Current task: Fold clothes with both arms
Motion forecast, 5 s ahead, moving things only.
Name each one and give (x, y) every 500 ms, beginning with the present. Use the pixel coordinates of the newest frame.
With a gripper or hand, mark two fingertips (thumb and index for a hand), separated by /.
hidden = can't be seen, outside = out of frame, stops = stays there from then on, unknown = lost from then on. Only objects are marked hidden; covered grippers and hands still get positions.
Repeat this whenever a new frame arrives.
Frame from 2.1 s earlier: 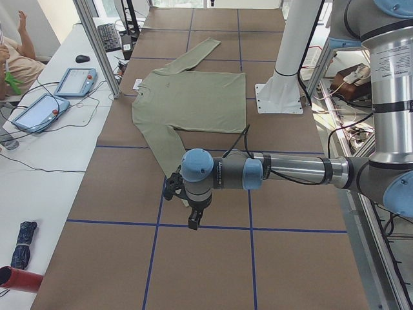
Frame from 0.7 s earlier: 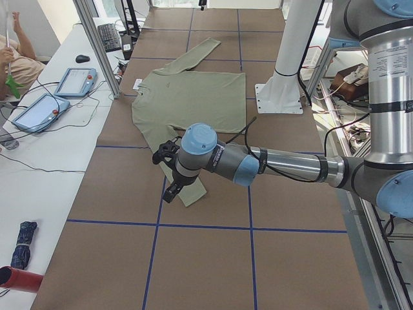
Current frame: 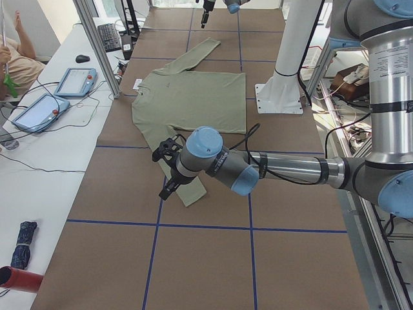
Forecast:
hand on the right: (19, 15)/(17, 10) (18, 15)/(15, 10) (17, 14)/(13, 10) (15, 13)/(10, 9) (12, 12)/(5, 8) (13, 12)/(7, 10) (15, 13)/(8, 12) (14, 15)/(7, 16) (14, 17)/(7, 19) (14, 19)/(7, 22) (15, 21)/(9, 23)
robot's right gripper: (202, 28)/(202, 25) (205, 35)/(204, 31) (207, 39)/(207, 35) (209, 42)/(208, 38) (209, 42)/(208, 38) (208, 42)/(208, 40) (209, 41)/(209, 40) (208, 39)/(208, 39) (204, 35)/(204, 35) (190, 38)/(190, 38) (175, 50)/(175, 50)

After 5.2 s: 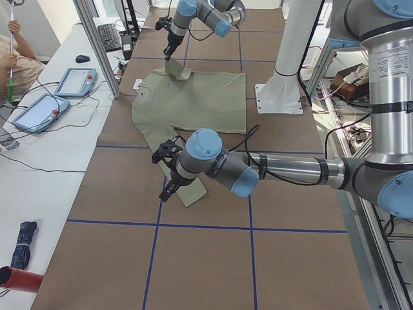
hand on the left: (14, 55)/(17, 59) (12, 57)/(15, 62) (12, 60)/(15, 64) (11, 62)/(14, 67) (10, 62)/(13, 67) (10, 62)/(13, 67) (11, 63)/(13, 67) outside outside outside outside
hand on the right: (15, 22)/(9, 24) (14, 24)/(8, 26) (10, 24)/(4, 27) (7, 24)/(2, 27) (9, 24)/(3, 27) (8, 25)/(3, 27) stops
robot's left gripper: (165, 197)/(180, 179) (164, 197)/(180, 180) (164, 198)/(180, 180) (163, 197)/(179, 180) (150, 181)/(167, 165) (165, 171)/(178, 157) (186, 182)/(197, 169) (192, 193)/(203, 181) (196, 193)/(206, 183) (198, 193)/(205, 186) (199, 194)/(204, 188)
robot's right gripper: (169, 57)/(169, 57) (164, 84)/(164, 84) (165, 95)/(166, 94) (161, 97)/(166, 92) (157, 87)/(164, 78) (166, 60)/(169, 52) (180, 35)/(180, 28) (189, 23)/(187, 17) stops

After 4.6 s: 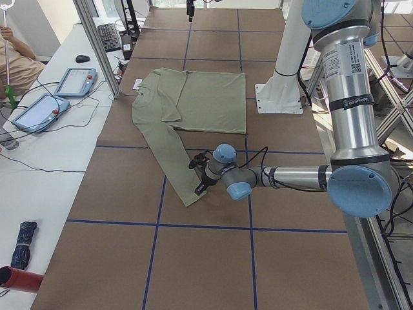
olive green long-sleeved shirt: (183, 114) (183, 113) (183, 112) (183, 110) (184, 105) (186, 102) stops
robot's left gripper: (198, 193)/(205, 187) (200, 193)/(204, 189) (199, 186)/(200, 185) (172, 154)/(172, 154) (151, 110)/(151, 110) (151, 77)/(151, 76) (171, 61)/(171, 61) (181, 60)/(181, 60) (182, 67)/(189, 57) (177, 78)/(186, 68) (171, 98)/(182, 88)
robot's right gripper: (190, 22)/(188, 16) (190, 22)/(188, 16) (190, 22)/(188, 16) (193, 23)/(191, 16) (194, 22)/(193, 15) (194, 22)/(193, 15) (193, 21)/(192, 14) (193, 20)/(192, 14) (191, 21)/(190, 15) (187, 32)/(183, 26) (179, 55)/(177, 47)

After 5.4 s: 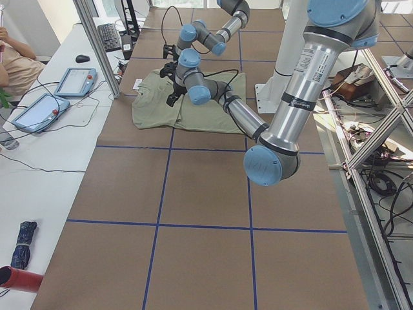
robot's right gripper: (174, 77)/(174, 67) (174, 87)/(175, 78) (174, 91)/(174, 83) (174, 90)/(174, 86) (174, 90)/(174, 86) (174, 89)/(175, 87) (175, 85)/(175, 85) (171, 75)/(171, 75) (168, 71)/(168, 71) (169, 73)/(168, 70) (174, 72)/(172, 63)

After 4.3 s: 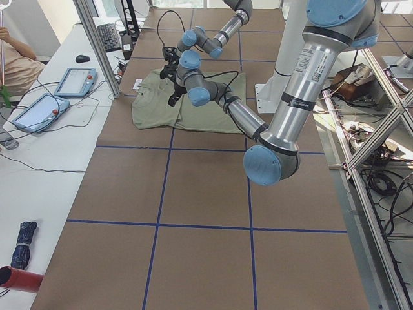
robot's left gripper: (172, 106)/(183, 94) (172, 105)/(183, 93) (180, 105)/(187, 91) (206, 114)/(209, 99) (235, 127)/(233, 113) (244, 132)/(241, 122) (244, 134)/(242, 125) (243, 132)/(242, 127) (242, 128)/(242, 127) (242, 119)/(242, 119) (242, 117)/(242, 117)
robot's right gripper: (168, 72)/(168, 71) (171, 73)/(169, 66) (186, 67)/(187, 59) (217, 65)/(219, 60) (235, 67)/(237, 63) (236, 68)/(239, 64) (237, 68)/(239, 64) (237, 68)/(240, 64) (237, 70)/(240, 66) (239, 71)/(243, 67) (239, 74)/(242, 69)

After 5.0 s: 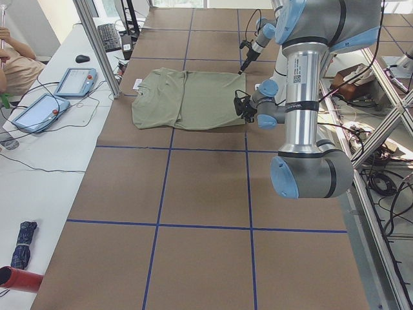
olive green long-sleeved shirt: (188, 99) (188, 99) (188, 99) (188, 98) (189, 95) (200, 95) (200, 97) (194, 100) stops
robot's left gripper: (242, 117)/(242, 117) (242, 118)/(242, 117) (242, 118)/(242, 117) (242, 117)/(242, 117) (252, 96)/(252, 95) (262, 73)/(262, 73) (235, 83)/(235, 83) (211, 92)/(211, 92) (191, 93)/(191, 92) (177, 108)/(177, 108) (167, 115)/(168, 115)
robot's right gripper: (239, 74)/(242, 70) (241, 76)/(244, 72) (242, 76)/(244, 74) (242, 74)/(243, 74) (248, 56)/(248, 56) (251, 40)/(251, 39) (230, 47)/(230, 46) (200, 52)/(200, 52) (192, 56)/(192, 55) (184, 63)/(184, 63) (173, 63)/(173, 62)

